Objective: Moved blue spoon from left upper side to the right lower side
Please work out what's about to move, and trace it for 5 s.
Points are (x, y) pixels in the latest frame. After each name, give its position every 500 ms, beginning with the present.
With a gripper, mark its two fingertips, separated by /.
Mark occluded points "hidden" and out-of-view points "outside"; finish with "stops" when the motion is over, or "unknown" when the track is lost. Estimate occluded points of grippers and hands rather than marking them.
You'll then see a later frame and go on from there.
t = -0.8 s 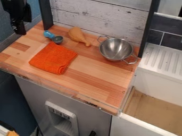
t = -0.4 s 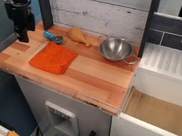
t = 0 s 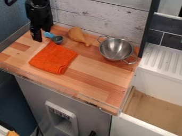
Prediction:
blue-handled spoon: (53, 37) (53, 37) (53, 38) (53, 38) (50, 26) (49, 21) (58, 34) (75, 64) (84, 82) (88, 88) (89, 87)
black robot gripper: (38, 41)/(47, 31) (46, 38)/(55, 29) (45, 40)/(51, 32) (44, 41)/(48, 35) (40, 29)/(45, 23) (38, 24)/(42, 18) (45, 38)/(49, 30) (62, 67)/(67, 59) (72, 84)/(77, 76) (76, 91)/(82, 82) (75, 85)/(84, 73)

